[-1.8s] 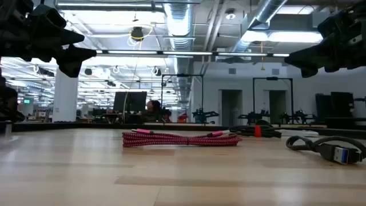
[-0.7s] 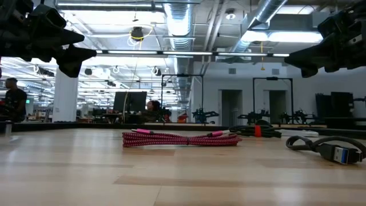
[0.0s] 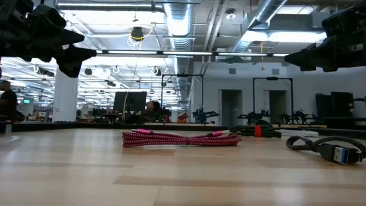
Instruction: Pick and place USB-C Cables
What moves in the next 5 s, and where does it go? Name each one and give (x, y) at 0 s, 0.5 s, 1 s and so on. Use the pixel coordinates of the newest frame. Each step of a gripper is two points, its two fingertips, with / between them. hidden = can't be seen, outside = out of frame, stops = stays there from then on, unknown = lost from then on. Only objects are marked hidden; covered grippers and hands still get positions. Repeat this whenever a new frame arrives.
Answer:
pink braided cable bundle: (181, 139) (181, 139) (181, 139) (181, 139) (181, 139) (181, 139) (181, 139) (181, 139) (181, 139) (182, 138) (184, 125)
robot's left gripper: (95, 52)/(85, 40) (95, 52)/(84, 40) (98, 53)/(90, 41) (101, 53)/(96, 41) (100, 49)/(96, 35) (119, 56)/(120, 44) (161, 89)/(160, 84) (187, 121)/(187, 123) (183, 135)/(183, 139) (180, 142)/(180, 145) (184, 129)/(184, 129)
robot's right gripper: (289, 58)/(283, 60) (288, 53)/(284, 61) (286, 54)/(283, 63) (280, 58)/(279, 66) (279, 46)/(279, 53) (269, 65)/(270, 70) (263, 84)/(266, 89) (263, 86)/(264, 93) (262, 80)/(263, 89) (258, 77)/(260, 86) (253, 67)/(255, 77)

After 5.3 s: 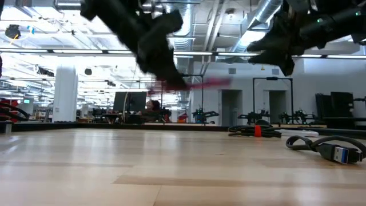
pink braided cable bundle: (188, 86) (149, 21) (133, 10) (130, 13) hidden hidden hidden hidden hidden hidden (127, 10)
robot's left gripper: (188, 84)/(188, 84) (155, 10)/(155, 10) (138, 10)/(138, 10) (144, 8)/(144, 8) outside outside outside outside outside outside (138, 12)/outside
robot's right gripper: (245, 49)/(246, 60) (236, 37)/(237, 48) (196, 26)/(199, 36) (147, 7)/(151, 22) outside outside outside outside outside outside outside

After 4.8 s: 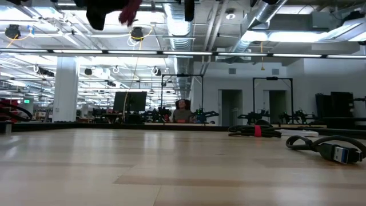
pink braided cable bundle: (132, 8) (119, 14) (106, 19) hidden hidden hidden hidden hidden hidden hidden hidden
robot's left gripper: (141, 2)/outside (129, 9)/outside outside outside outside outside outside outside outside outside outside
robot's right gripper: outside outside outside outside outside outside outside outside outside outside (83, 41)/(96, 53)

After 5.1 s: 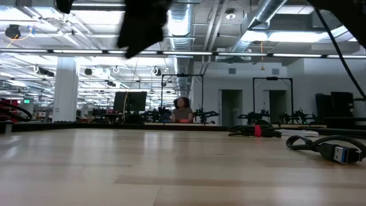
black cable with blue USB plug: (327, 149) (327, 149) (327, 149) (325, 149) (323, 149) (321, 148) (319, 148) (320, 148) (323, 148) (262, 117) (166, 53)
robot's left gripper: outside outside (88, 20)/(87, 5) (111, 6)/outside (127, 9)/outside (128, 11)/outside (128, 12)/outside (130, 17)/(132, 2) (132, 16)/outside (133, 13)/outside (128, 1)/outside
robot's right gripper: (112, 47)/(122, 58) (210, 29)/(215, 35) (309, 44)/(319, 46) (327, 85)/(350, 93) (306, 118)/(336, 127) (307, 155)/(343, 160) (308, 156)/(344, 160) (307, 156)/(343, 161) (317, 158)/(328, 159) (259, 122)/(260, 122) (145, 51)/(145, 52)

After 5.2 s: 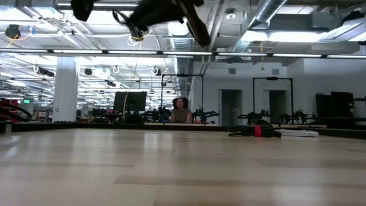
robot's right gripper: (126, 25)/(126, 25) outside outside outside outside outside outside outside outside outside outside/(5, 0)

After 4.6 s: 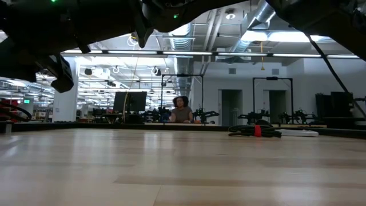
black cable with red strap: (255, 131) (255, 131) (255, 131) (255, 131) (255, 131) (255, 131) (255, 131) (251, 130) (242, 122) (217, 87) (174, 28)
robot's left gripper: outside outside outside (86, 3)/outside (85, 8)/outside (85, 14)/outside (84, 20)/(85, 7) stops
robot's right gripper: outside outside outside (227, 2)/(227, 9) (248, 59)/(250, 64) (259, 104)/(262, 104) (256, 131)/(257, 128) (257, 145)/(259, 143) (251, 140)/(252, 139) (205, 100)/(206, 102) (176, 19)/(177, 22)

